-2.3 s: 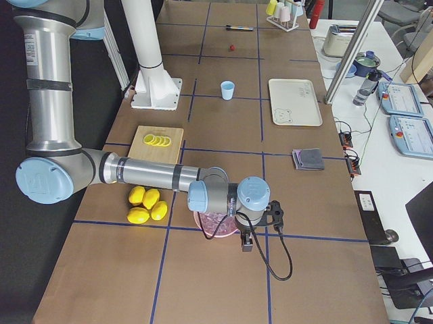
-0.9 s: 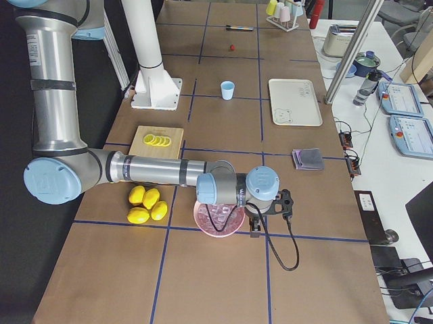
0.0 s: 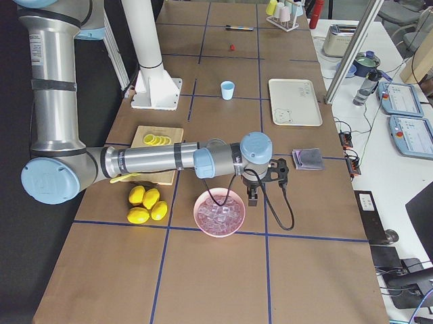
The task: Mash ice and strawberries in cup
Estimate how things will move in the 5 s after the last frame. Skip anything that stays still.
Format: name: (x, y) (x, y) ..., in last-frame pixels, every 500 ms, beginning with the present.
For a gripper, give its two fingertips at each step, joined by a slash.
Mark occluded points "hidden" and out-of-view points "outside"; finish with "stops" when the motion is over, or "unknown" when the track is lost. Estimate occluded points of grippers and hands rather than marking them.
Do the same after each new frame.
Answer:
clear ice cube: (215, 217) (215, 217) (215, 217) (215, 217) (215, 217) (215, 217) (215, 217) (215, 217) (217, 212) (219, 207) (224, 189)
robot's right gripper: (251, 178)/(252, 201) (232, 186)/(230, 208) (221, 195)/(218, 215) (216, 195)/(214, 211) (214, 197)/(213, 212) (215, 199)/(214, 213) (215, 201)/(214, 213) (215, 203)/(214, 216) (215, 205)/(214, 216) (216, 206)/(216, 211) (222, 191)/(222, 197)

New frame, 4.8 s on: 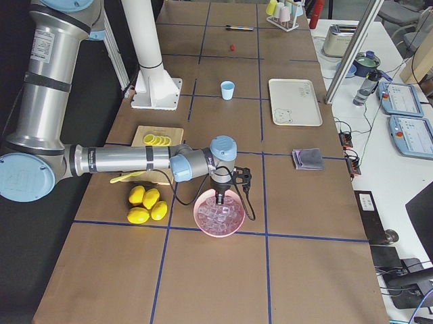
clear ice cube: (220, 203) (233, 159) (246, 115) (244, 94) (236, 82) hidden hidden hidden hidden hidden hidden
robot's right gripper: (220, 199)/(219, 204) (236, 166)/(237, 171) (251, 110)/(251, 114) (243, 83)/(243, 86) (235, 77)/(235, 80) (232, 79)/(231, 82) (229, 81)/(229, 84) (228, 80)/(227, 84) (229, 72)/(227, 82) (239, 77)/(238, 89) (240, 107)/(243, 120)

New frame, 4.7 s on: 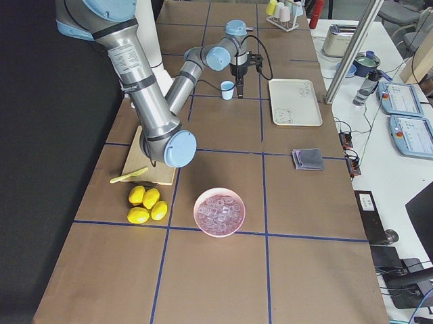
robot's right gripper: (240, 87)/(241, 100) (240, 121)/(244, 136) (234, 165)/(239, 184) (228, 195)/(232, 215) (219, 206)/(222, 226) (217, 209)/(219, 225) (217, 210)/(219, 224) (217, 212)/(219, 225) (217, 214)/(218, 225) stops

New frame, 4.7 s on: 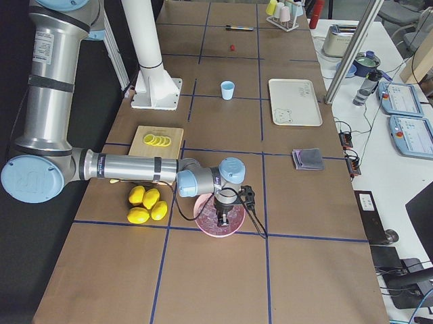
clear ice cube: (225, 221) (225, 221) (225, 221) (224, 221) (228, 211) (240, 181) (253, 150) (243, 120) (227, 92) (224, 87) (224, 85)
robot's right gripper: (218, 215)/(220, 225) (219, 215)/(221, 226) (220, 215)/(222, 224) (223, 215)/(224, 220) (218, 217)/(219, 223) (226, 204)/(228, 209) (249, 153)/(251, 158) (245, 109)/(245, 113) (227, 89)/(227, 92) (223, 85)/(223, 88) (224, 83)/(224, 86)

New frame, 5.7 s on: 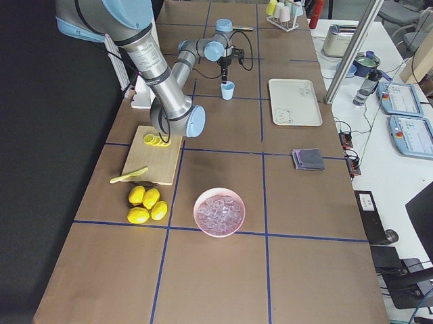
clear ice cube: (230, 217) (230, 217) (230, 217) (230, 217) (230, 217) (230, 217) (230, 217) hidden hidden (231, 215) (234, 208)
robot's right gripper: (224, 80)/(224, 84) (225, 75)/(224, 85) (231, 80)/(230, 92) (236, 105)/(235, 118) (233, 142)/(233, 159) (227, 166)/(227, 184) (227, 190)/(229, 210) (225, 201)/(226, 221) (226, 203)/(227, 220) (227, 205)/(227, 216) (229, 205)/(230, 210)

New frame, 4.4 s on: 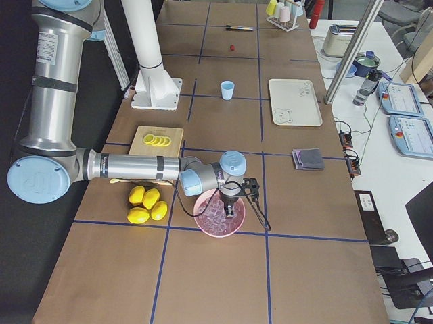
clear ice cube: (230, 217) (234, 210) (238, 191) (246, 144) (241, 111) (235, 86) hidden hidden hidden hidden hidden
robot's left gripper: outside outside outside outside outside outside outside outside outside/(243, 4) (243, 15)/(242, 20) (238, 29)/(237, 35)
robot's right gripper: (226, 205)/(227, 216) (228, 206)/(229, 211) (234, 192)/(235, 197) (246, 145)/(247, 149) (243, 101)/(244, 104) (234, 84)/(234, 86) (230, 81)/(230, 84) (228, 79)/(228, 84) (228, 72)/(228, 83) (232, 73)/(232, 84) (244, 85)/(246, 98)

